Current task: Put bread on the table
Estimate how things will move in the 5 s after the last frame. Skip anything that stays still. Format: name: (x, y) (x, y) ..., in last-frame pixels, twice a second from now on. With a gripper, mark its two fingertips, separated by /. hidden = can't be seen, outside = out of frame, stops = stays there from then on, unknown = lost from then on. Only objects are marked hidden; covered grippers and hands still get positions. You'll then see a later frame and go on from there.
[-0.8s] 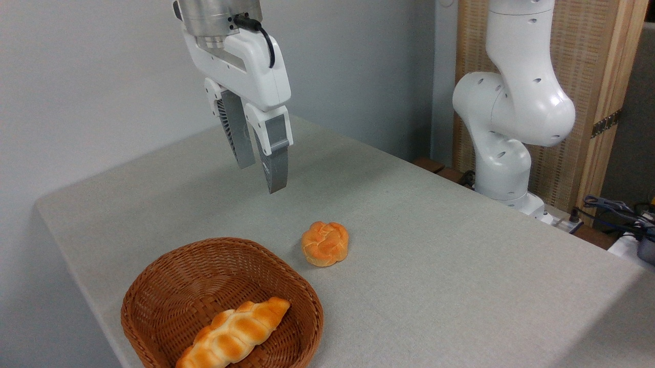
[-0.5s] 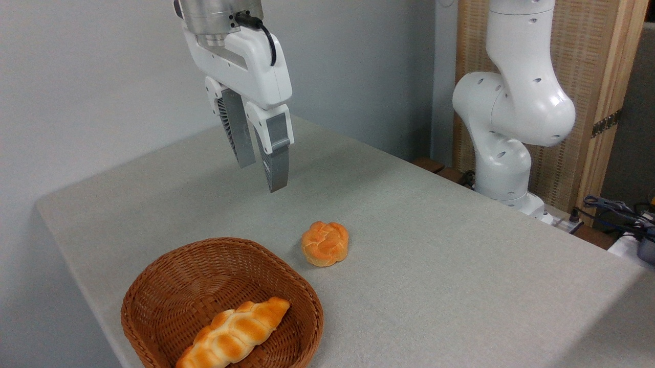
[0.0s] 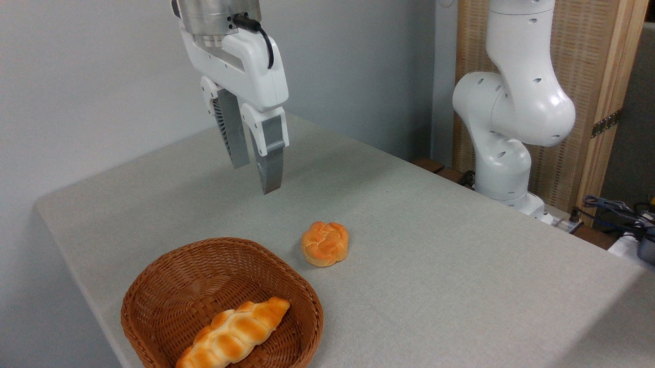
long braided bread loaf: (231, 335) (231, 335) (231, 335) (231, 336) (230, 337) (241, 295) (263, 255) (320, 265) (377, 275) (396, 288) (402, 295)
robot gripper: (239, 167)/(269, 192) (229, 252)/(265, 284) (228, 291)/(262, 322) (228, 323)/(259, 351) (231, 325)/(251, 343) (241, 281)/(258, 295) (262, 239)/(277, 251) (317, 251)/(332, 263) (372, 264)/(387, 276) (349, 228)/(377, 252) (276, 187)/(309, 213)

